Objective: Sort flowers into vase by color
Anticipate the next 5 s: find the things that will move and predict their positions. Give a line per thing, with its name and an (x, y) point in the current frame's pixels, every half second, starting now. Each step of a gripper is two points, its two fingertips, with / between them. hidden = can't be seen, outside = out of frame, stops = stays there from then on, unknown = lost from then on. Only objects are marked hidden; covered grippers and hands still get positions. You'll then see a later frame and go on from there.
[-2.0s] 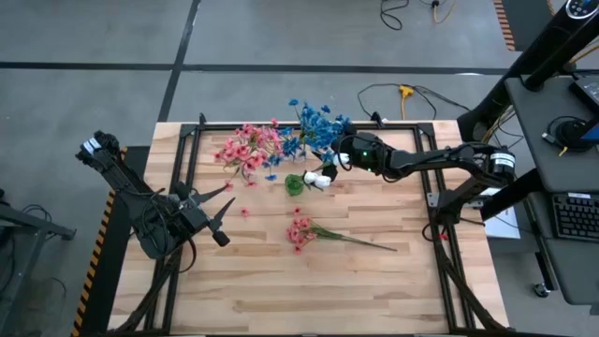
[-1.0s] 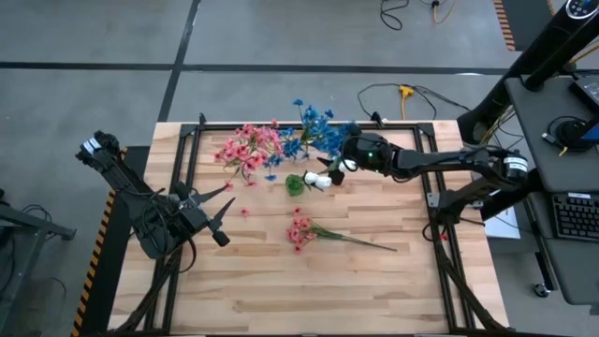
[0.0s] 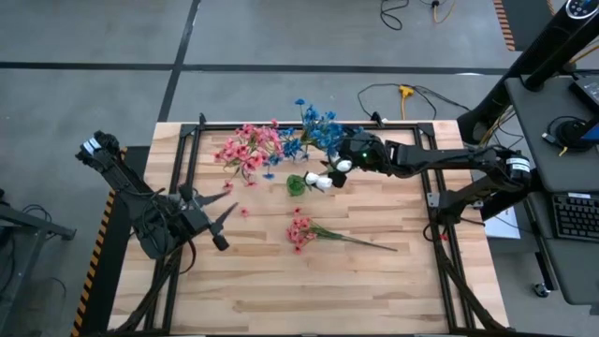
robot's left gripper: (231, 192)/(237, 201) (256, 211)/(261, 221) (301, 223)/(305, 234) (299, 197)/(311, 211) (295, 184)/(308, 196) (302, 172)/(314, 184) (306, 167)/(314, 176) (309, 171)/(311, 172) (307, 170)/(307, 170) stops
robot's right gripper: (321, 159)/(330, 143) (324, 161)/(334, 146) (321, 158)/(331, 142) (320, 157)/(330, 141) (319, 156)/(329, 140) (319, 156)/(329, 139) (319, 156)/(329, 139) (319, 156)/(329, 139) (321, 157)/(331, 140) (327, 156)/(337, 139) (336, 160)/(345, 143)

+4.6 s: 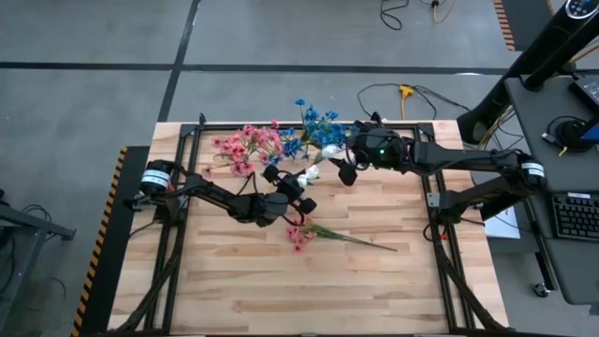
white tulip bunch: (312, 169) (313, 173) (315, 177) (315, 183) (313, 191) (313, 197) (313, 202) stops
blue flower bunch: (321, 137) (324, 141) (328, 145) (330, 148) stops
robot's left gripper: (306, 170)/(306, 170) (305, 170)/(305, 170) (305, 171)/(306, 171) (303, 171)/(307, 175) (302, 175)/(308, 181) (297, 175)/(307, 185) (294, 180)/(307, 194) (288, 193)/(299, 210) (280, 208)/(289, 227) (266, 200)/(274, 220) (244, 183)/(254, 202)
robot's right gripper: (328, 157)/(337, 140) (338, 161)/(347, 144) (341, 172)/(347, 153) (342, 181)/(348, 162) (344, 189)/(349, 170) (345, 195)/(349, 176) (345, 195)/(350, 176) (346, 195)/(352, 177) (363, 188)/(371, 169) (359, 197)/(369, 181) (342, 179)/(355, 168)

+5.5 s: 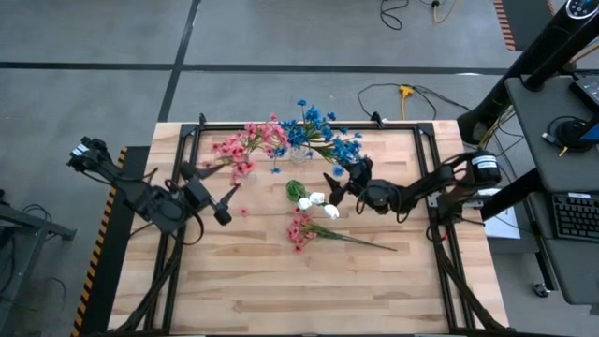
blue flower bunch: (331, 150) (329, 150) (327, 149) (327, 148) (324, 146) (322, 143) (319, 140) (317, 139) stops
robot's right gripper: (323, 172)/(336, 160) (316, 158)/(329, 146) (315, 155)/(328, 143) (319, 152)/(332, 139) (316, 151)/(329, 138) (312, 149)/(324, 134) (310, 148)/(322, 132) (309, 145)/(320, 128) (309, 145)/(319, 128) stops

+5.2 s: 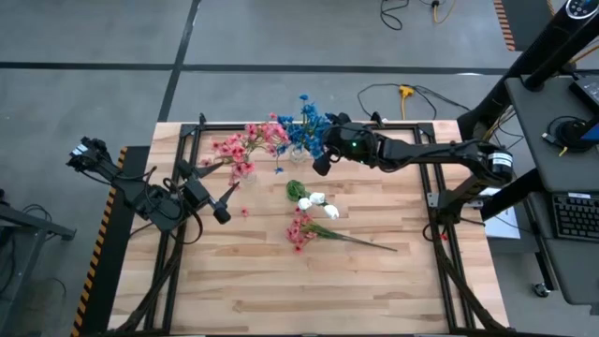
robot's left gripper: (224, 164)/(239, 181) (224, 164)/(239, 181) (224, 163)/(238, 181) (224, 163)/(238, 181) (224, 163)/(238, 181) (224, 164)/(239, 181) (234, 174)/(245, 195) (219, 194)/(234, 218) (224, 235)/(237, 261) (233, 268)/(243, 294) (241, 282)/(250, 306)
robot's right gripper: (304, 145)/(314, 128) (302, 147)/(312, 130) (304, 147)/(315, 128) (311, 145)/(323, 128) (321, 144)/(334, 127) (330, 143)/(343, 127) (343, 154)/(355, 135) (348, 187)/(355, 165) (348, 223)/(352, 201) (334, 246)/(336, 225) (334, 240)/(337, 228)

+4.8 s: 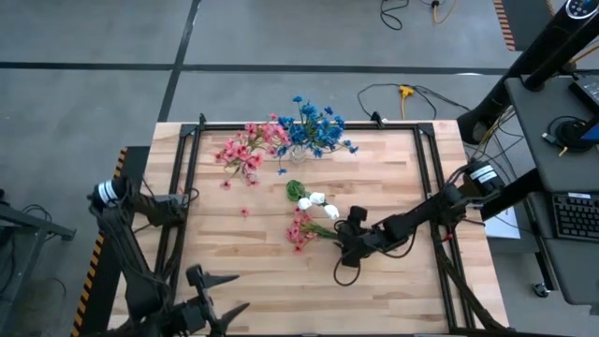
pink flower bunch: (328, 235) (328, 235) (325, 235) (324, 237) (323, 242) (316, 266) (312, 280) (298, 293) (296, 292) (291, 290) (288, 287)
robot's left gripper: (239, 278)/(248, 303) (241, 280)/(251, 305) (244, 276)/(254, 299) (245, 274)/(255, 298) (245, 275)/(255, 299) (268, 257)/(278, 278) (293, 258)/(301, 280) (309, 255)/(315, 277) (315, 270)/(317, 289) (317, 274)/(318, 275) (317, 275)/(317, 275)
robot's right gripper: (334, 243)/(337, 227) (335, 238)/(336, 231) (334, 236)/(334, 236) (333, 235)/(333, 235) (336, 242)/(336, 242) (332, 258)/(332, 258) (322, 267)/(322, 267) (306, 281)/(306, 281) (303, 276)/(303, 276) (303, 277)/(303, 277) (303, 282)/(301, 274)

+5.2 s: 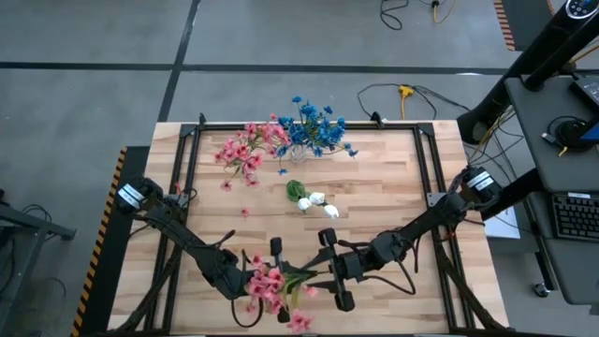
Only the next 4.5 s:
pink flower bunch: (287, 286) (279, 286) (225, 242) (201, 211) (202, 202) (184, 168) (168, 138) (169, 131) (174, 127) (180, 124)
robot's left gripper: (317, 274)/(317, 274) (303, 265)/(303, 265) (259, 226)/(259, 226) (229, 210)/(229, 210) (227, 204)/(227, 204) (210, 171)/(210, 171) (193, 138)/(193, 138) (193, 134)/(193, 134) (208, 142)/(208, 142) (203, 132)/(203, 132)
robot's right gripper: (303, 285)/(300, 271) (309, 281)/(305, 262) (321, 265)/(317, 246) (317, 258)/(314, 240) (312, 246)/(310, 229) (312, 245)/(310, 227) (311, 242)/(309, 225) (309, 238)/(308, 220) (308, 234)/(307, 216) (307, 232)/(307, 215)

